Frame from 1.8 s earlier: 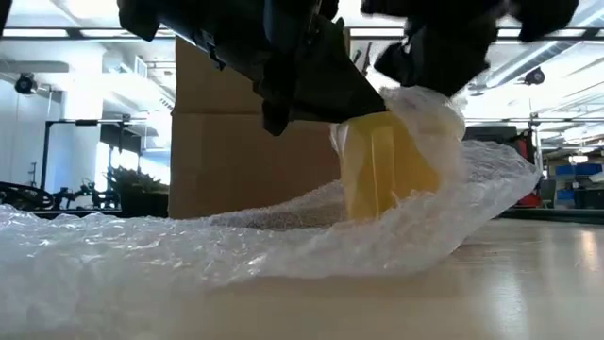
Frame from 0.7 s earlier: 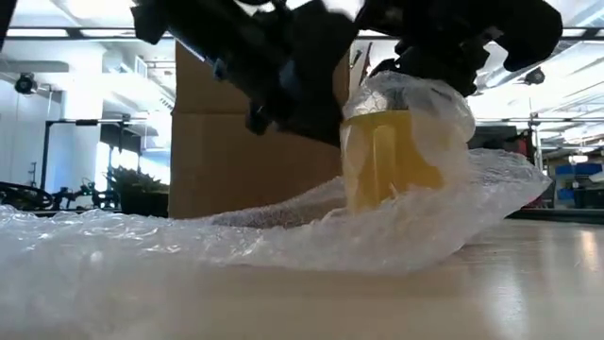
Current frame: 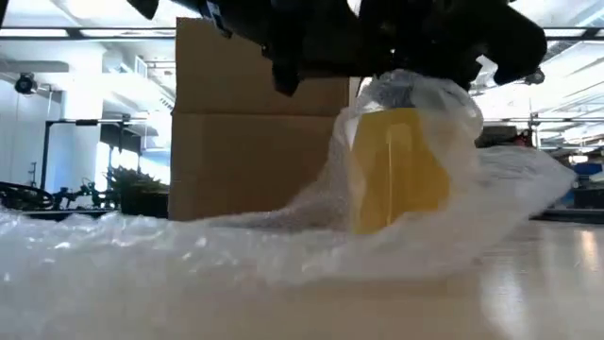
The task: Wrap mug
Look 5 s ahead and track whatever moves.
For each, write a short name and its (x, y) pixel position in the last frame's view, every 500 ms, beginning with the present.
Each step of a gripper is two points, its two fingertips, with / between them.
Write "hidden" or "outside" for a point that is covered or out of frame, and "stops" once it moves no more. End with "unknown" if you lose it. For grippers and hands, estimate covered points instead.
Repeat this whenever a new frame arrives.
yellow mug: (403, 176) (401, 176) (396, 176) (376, 178) (373, 178) (380, 178) (380, 174) (374, 174) (364, 180) (370, 179) (373, 178)
bubble wrap sheet: (281, 232) (279, 234) (283, 238) (306, 252) (292, 249) (240, 229) (234, 235) (228, 238) (214, 234) (221, 242) (221, 241)
left gripper: (401, 77)/(394, 73) (390, 119)/(383, 114) (387, 121)/(380, 116) (382, 127)/(374, 124) (361, 132)/(353, 128) (319, 141)/(311, 138) (347, 129)/(339, 126) (363, 111)/(355, 108) (362, 110)/(353, 106) (367, 121)/(359, 119) (357, 107)/(348, 104)
right gripper: (400, 124)/(412, 124) (394, 86)/(402, 84) (445, 91)/(455, 91) (398, 96)/(407, 95) (391, 120)/(402, 120) (388, 142)/(400, 142) (388, 141)/(400, 142) (383, 137)/(395, 139) (375, 136)/(387, 137) (371, 116)/(381, 115) (363, 112)/(372, 112)

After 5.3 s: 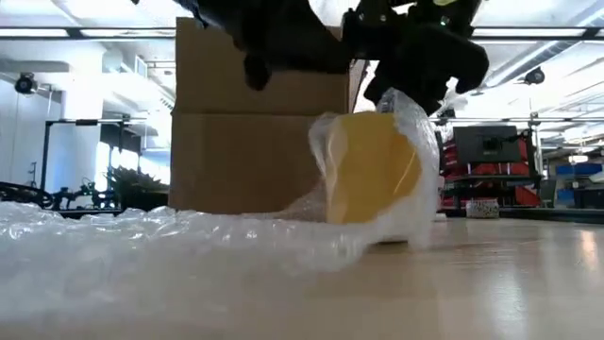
yellow mug: (377, 177) (374, 179) (372, 179) (376, 179) (379, 180) (381, 181) (383, 181) (385, 180) (379, 179) (369, 177) (364, 177)
bubble wrap sheet: (218, 238) (226, 247) (229, 250) (245, 254) (251, 256) (235, 241) (226, 233) (225, 238) (232, 231) (245, 214) (250, 208)
left gripper: (355, 71)/(345, 68) (345, 99)/(336, 99) (343, 125)/(334, 124) (338, 126)/(330, 126) (335, 128)/(327, 128) (334, 132)/(326, 133) (333, 129)/(325, 131) (331, 162)/(323, 164) (272, 166)/(263, 166) (176, 135)/(168, 131) (104, 186)/(89, 183)
right gripper: (385, 132)/(396, 133) (385, 136)/(396, 137) (369, 133)/(381, 133) (363, 134)/(374, 134) (368, 128)/(379, 128) (363, 131)/(374, 130) (419, 127)/(429, 126) (447, 159)/(458, 158) (431, 184)/(443, 184) (418, 185)/(430, 185) (415, 190)/(426, 190)

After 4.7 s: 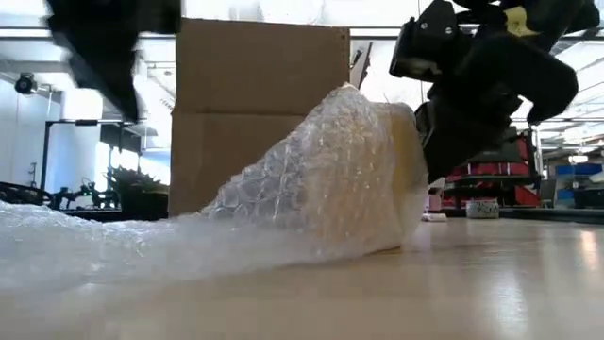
bubble wrap sheet: (250, 208) (250, 209) (232, 206) (249, 171) (243, 149) (242, 185) (254, 210) (257, 212) (218, 202) (311, 147) (349, 144)
left gripper: (138, 123)/(129, 117) (82, 229)/(62, 227) (132, 200)/(121, 200) (264, 115)/(254, 116) (305, 52)/(296, 54) (162, 64)/(153, 64) (72, 139)/(59, 138) (38, 238)/(19, 236) (147, 182)/(138, 185) (261, 42)/(252, 42) (338, 86)/(329, 87)
right gripper: (413, 185)/(425, 185) (416, 194)/(428, 194) (413, 183)/(425, 183) (413, 183)/(425, 183) (413, 182)/(425, 182) (415, 186)/(426, 185) (416, 188)/(428, 187) (416, 188)/(428, 187) (415, 186)/(427, 185) (413, 183)/(425, 183) (417, 146)/(427, 145)

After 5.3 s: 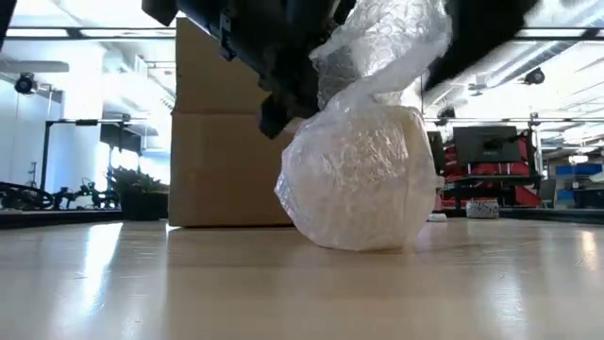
yellow mug: (365, 178) (365, 178) (370, 178) (372, 177) (372, 177) (360, 177) (353, 175) (353, 174) (352, 174) (345, 177) (341, 178)
bubble wrap sheet: (365, 143) (364, 144) (353, 144) (358, 147) (363, 147) (353, 155) (357, 157) (371, 154) (375, 154) (364, 148) (359, 146)
left gripper: (366, 118)/(357, 118) (366, 120)/(357, 120) (353, 87)/(346, 73) (291, 65)/(299, 32) (370, 94)/(365, 82) (361, 112)/(353, 108) (340, 104)/(333, 101) (296, 98)/(289, 93) (300, 100)/(293, 96) (308, 113)/(300, 110) (300, 122)/(292, 120)
right gripper: (422, 91)/(429, 87) (389, 129)/(400, 131) (389, 129)/(400, 131) (393, 130)/(404, 132) (392, 130)/(403, 132) (380, 113)/(391, 114) (366, 111)/(376, 113) (353, 126)/(365, 128) (351, 127)/(362, 129) (341, 102)/(351, 104) (315, 105)/(326, 107)

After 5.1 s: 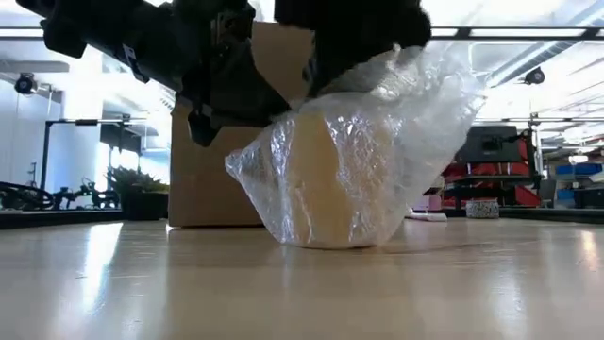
yellow mug: (341, 178) (341, 178) (341, 178) (342, 179) (342, 179) (348, 179) (364, 178) (364, 178) (360, 178) (356, 178) (363, 178)
bubble wrap sheet: (359, 146) (360, 148) (362, 149) (366, 154) (368, 154) (378, 154) (401, 152) (400, 150) (392, 148) (384, 146) (399, 147)
left gripper: (299, 123)/(291, 121) (300, 122)/(291, 120) (300, 120)/(291, 119) (290, 135)/(281, 134) (259, 166)/(250, 169) (288, 136)/(279, 136) (299, 132)/(290, 132) (300, 132)/(291, 132) (300, 131)/(292, 131) (301, 130)/(293, 129) (335, 101)/(327, 96)
right gripper: (310, 108)/(321, 110) (312, 115)/(324, 117) (315, 122)/(326, 124) (313, 134)/(324, 136) (314, 134)/(325, 136) (316, 134)/(327, 136) (334, 114)/(346, 116) (333, 114)/(344, 115) (326, 119)/(337, 120) (319, 124)/(330, 126) (327, 127)/(338, 129)

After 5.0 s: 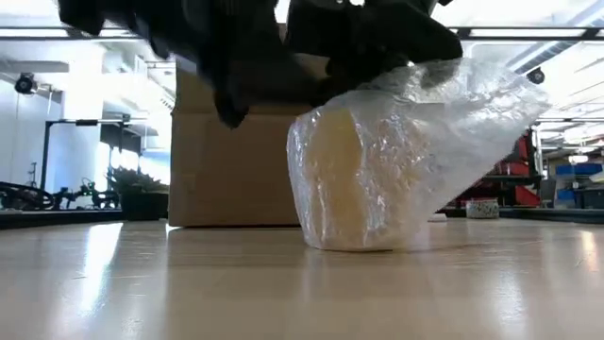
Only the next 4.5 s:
bubble wrap sheet: (399, 147) (411, 149) (389, 153) (391, 154) (385, 157) (378, 161) (370, 164) (367, 165) (370, 162) (375, 162)
left gripper: (335, 101)/(327, 96) (343, 118)/(334, 116) stops
right gripper: (327, 127)/(338, 129) (376, 62)/(385, 66) (359, 115)/(370, 117) (357, 88)/(367, 90) (355, 96)/(365, 98) (352, 113)/(363, 115) (350, 130)/(361, 131) (346, 134)/(358, 135) (337, 108)/(348, 107) (342, 120)/(354, 120)

